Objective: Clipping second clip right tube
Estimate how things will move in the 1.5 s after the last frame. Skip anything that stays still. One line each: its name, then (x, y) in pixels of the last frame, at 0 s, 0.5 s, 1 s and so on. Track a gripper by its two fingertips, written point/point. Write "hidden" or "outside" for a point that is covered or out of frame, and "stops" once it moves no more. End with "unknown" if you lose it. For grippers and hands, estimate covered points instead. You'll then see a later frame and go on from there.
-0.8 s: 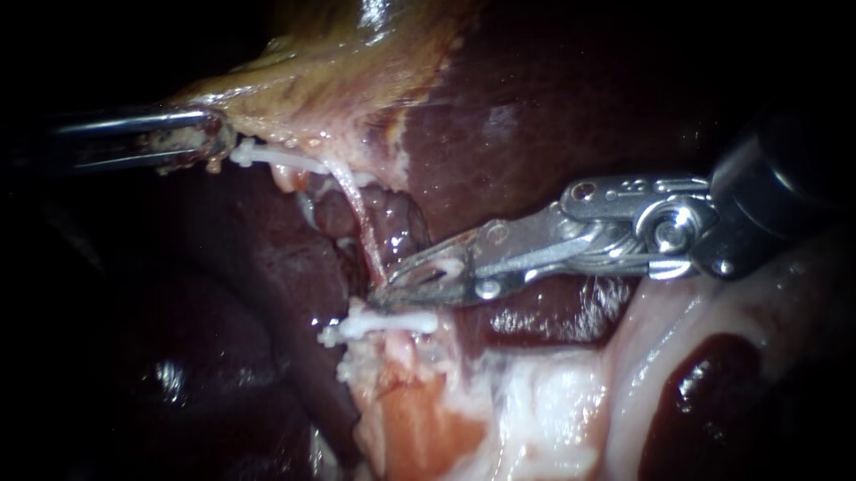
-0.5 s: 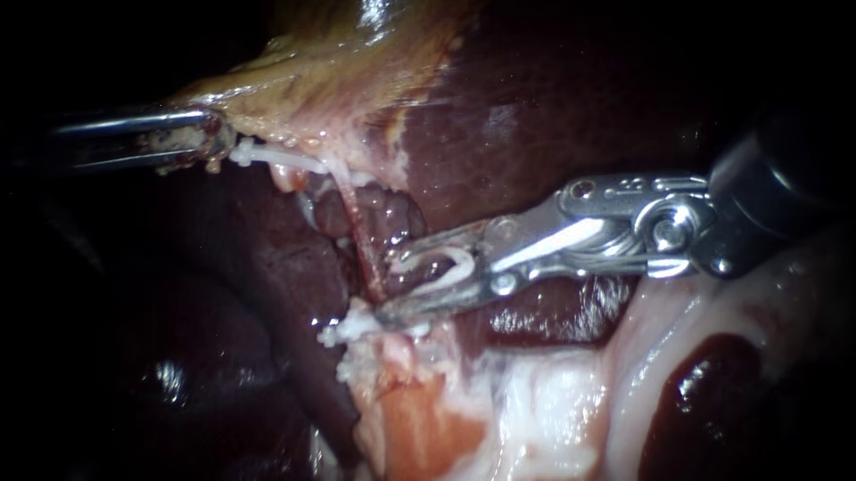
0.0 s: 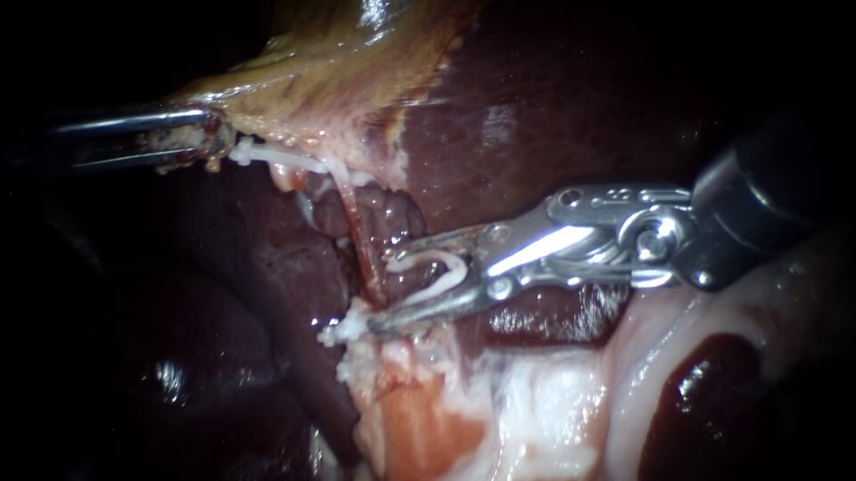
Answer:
white surgical clip: (424, 281) (376, 293) (369, 312) (361, 332)
thin red tube: (360, 235) (356, 235) (350, 242) (343, 249)
right gripper: (384, 258)/(369, 325) (336, 270)/(321, 339) (325, 291)/(312, 361) (313, 312)/(302, 382)

